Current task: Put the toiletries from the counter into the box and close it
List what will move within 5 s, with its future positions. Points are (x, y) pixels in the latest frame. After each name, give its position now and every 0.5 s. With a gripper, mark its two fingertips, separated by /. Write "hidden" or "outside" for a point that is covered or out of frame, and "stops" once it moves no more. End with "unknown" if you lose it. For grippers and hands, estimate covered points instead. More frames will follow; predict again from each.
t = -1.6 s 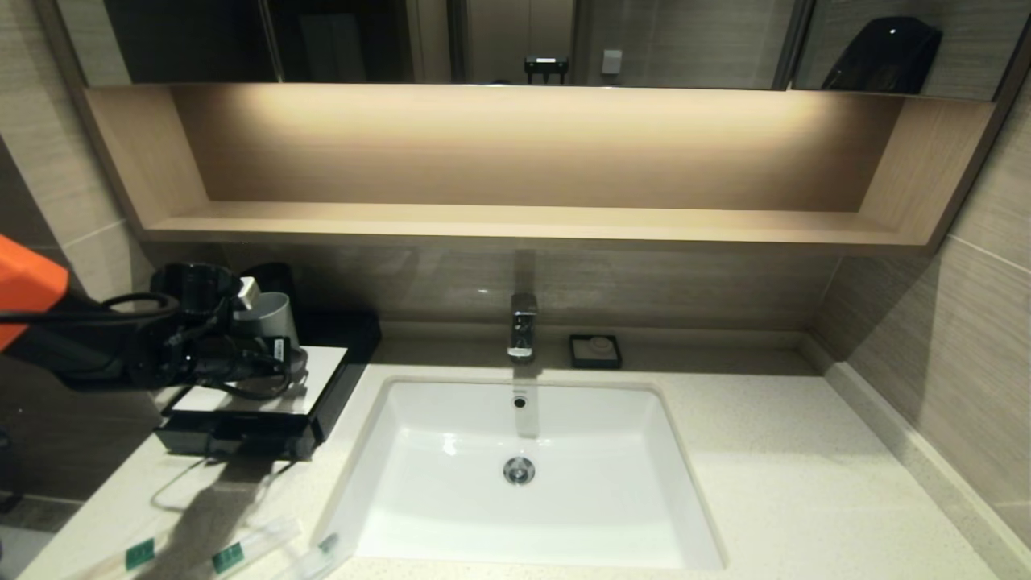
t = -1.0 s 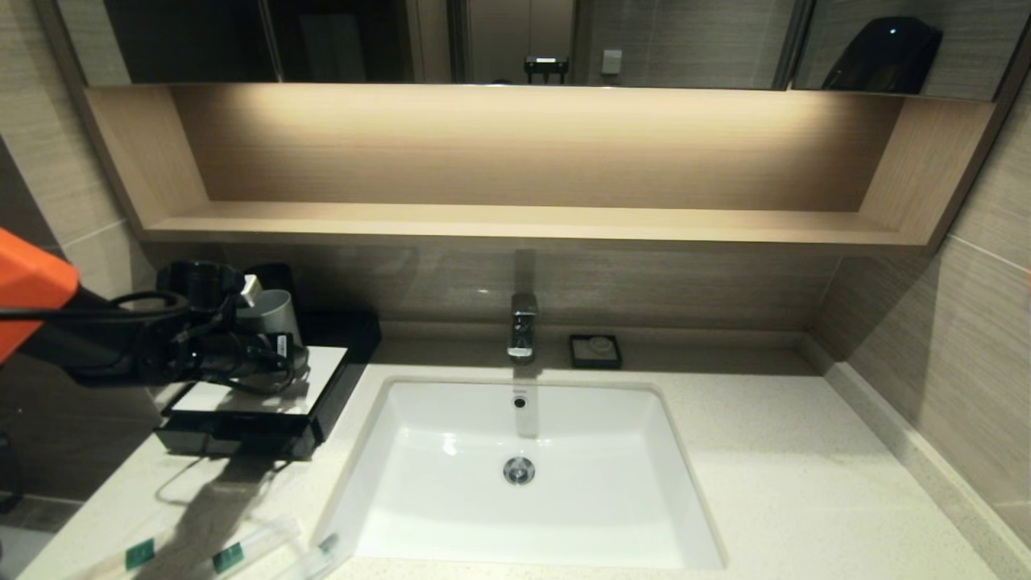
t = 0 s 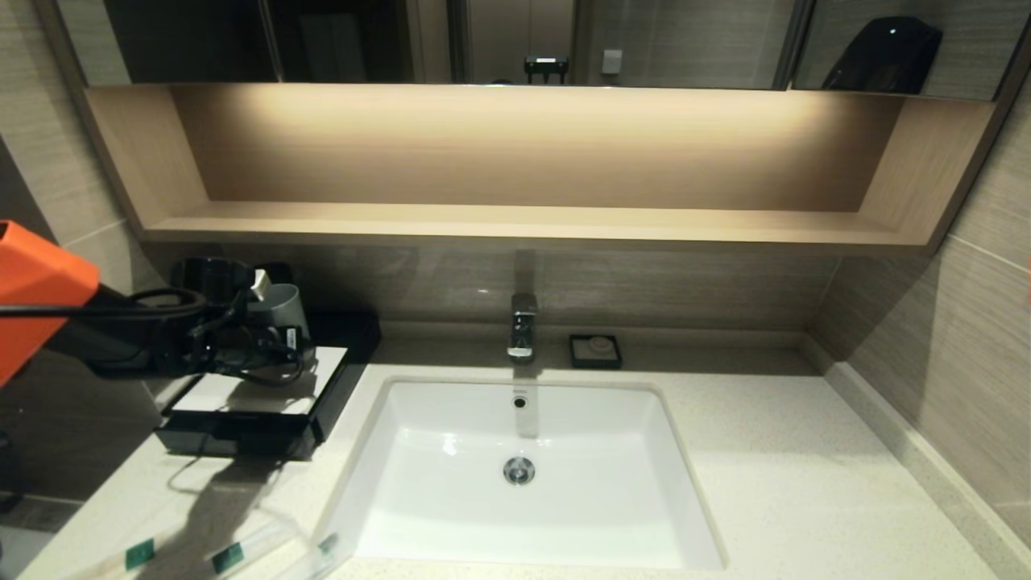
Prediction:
grey cup: (280, 322) (284, 320) (288, 318) (292, 316) (293, 314) (294, 312) (296, 309) (299, 306) stops
robot's left gripper: (267, 353)/(306, 349) (271, 351)/(309, 347) (277, 347)/(314, 344) (279, 346)/(316, 343) (282, 344)/(318, 341) (283, 338)/(319, 335) (286, 336)/(321, 333) (289, 331)/(324, 327) stops

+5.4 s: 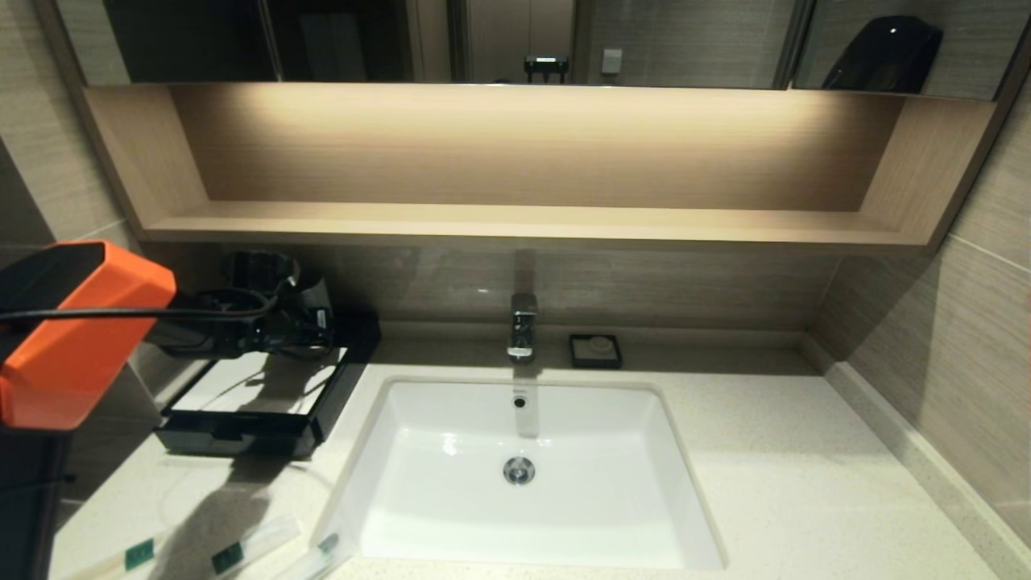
robot's left gripper: (296, 329)/(331, 326) (294, 329)/(330, 326) (285, 330)/(337, 325) (279, 330)/(337, 324) (261, 337)/(326, 329) (265, 344)/(312, 339) (304, 344)/(306, 344) (311, 344)/(312, 344) stops

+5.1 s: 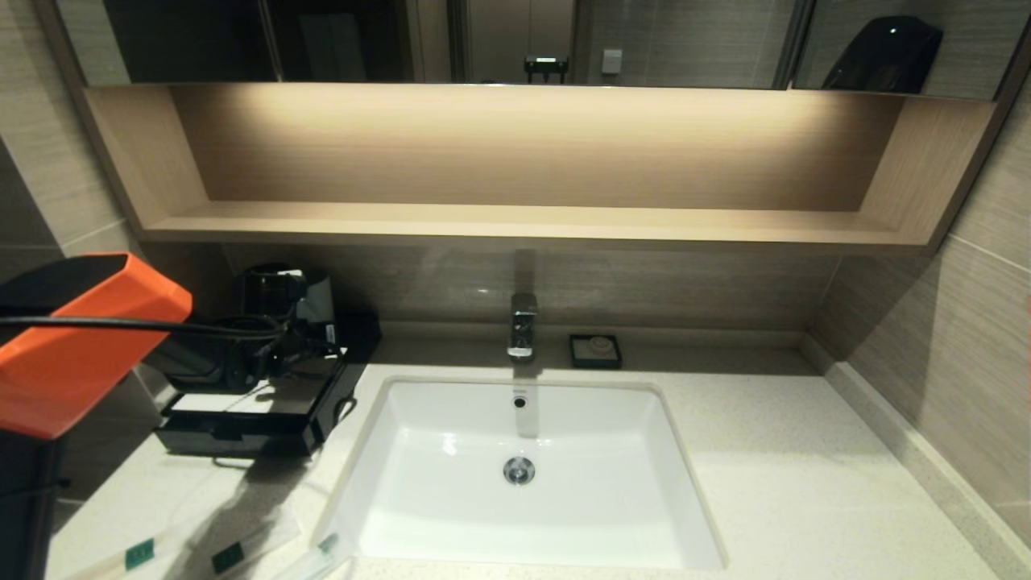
robot's left gripper: (315, 336)/(317, 336) (313, 334)/(314, 334) (309, 339)/(310, 339) (291, 342)/(292, 342) (257, 374)/(259, 373) (231, 411)/(234, 411) (213, 412)/(215, 411) (208, 423)/(210, 423) (217, 427)/(219, 427) (220, 432)/(222, 431) (227, 429)/(229, 428)

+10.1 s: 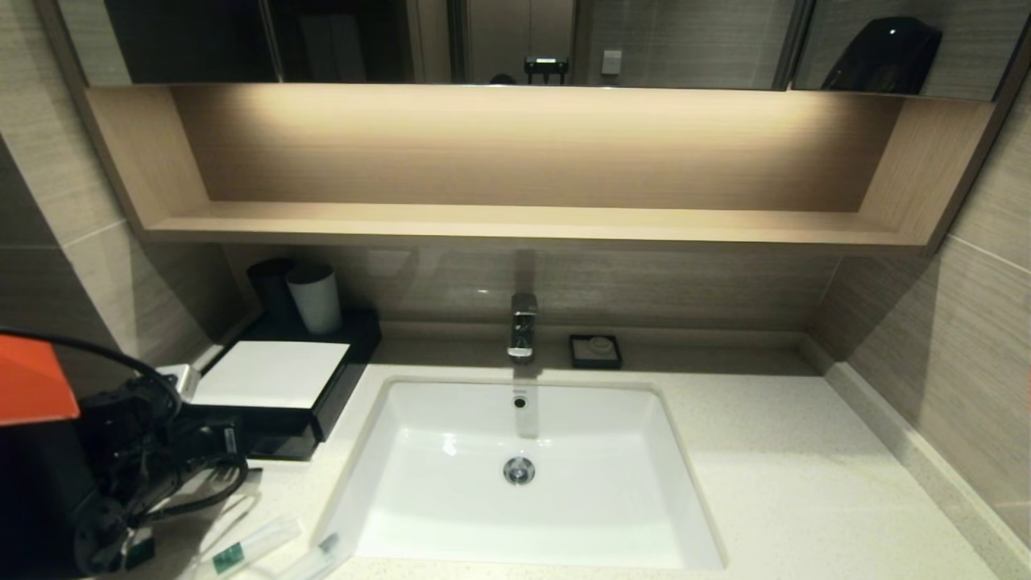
black box drawer: (263, 400) (263, 400) (263, 401) (259, 406) (256, 411) (250, 417) (246, 425) (240, 433) (235, 439) (231, 445) (227, 450)
robot's left gripper: (238, 423)/(240, 423) (238, 427)/(240, 427) (239, 432)/(241, 432) (237, 438)/(239, 438) (231, 448)/(233, 448) (225, 453)/(227, 453) (221, 461)/(223, 461) (218, 470)/(220, 469) (215, 477)/(217, 477) (212, 491)/(214, 490) (208, 503)/(210, 503)

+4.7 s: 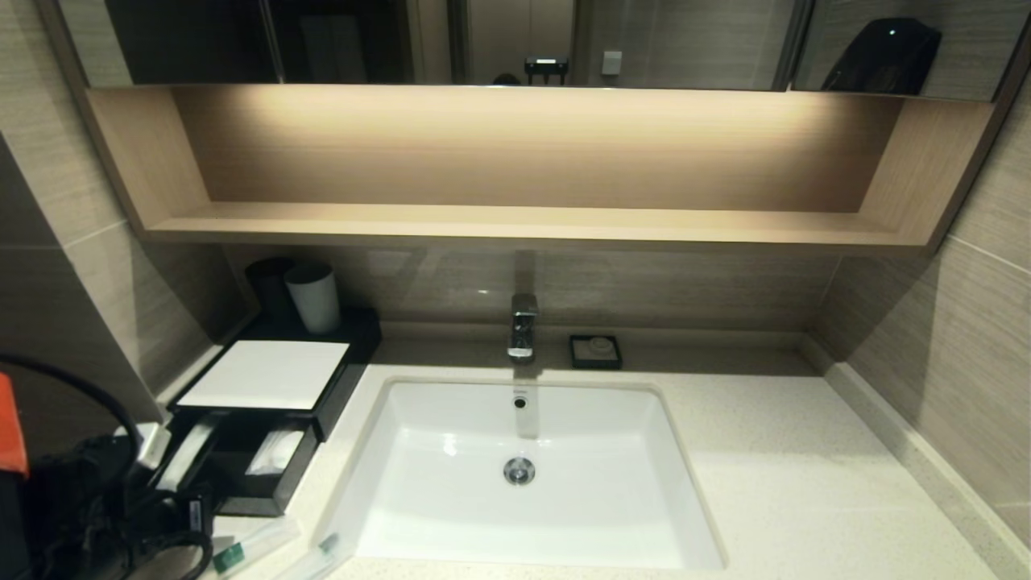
robot's left gripper: (210, 499)/(212, 499) (206, 503)/(208, 503) (200, 484)/(202, 484) (158, 453)/(160, 452) (59, 430)/(62, 430) outside outside/(3, 385) (37, 485)/(39, 486) outside outside outside

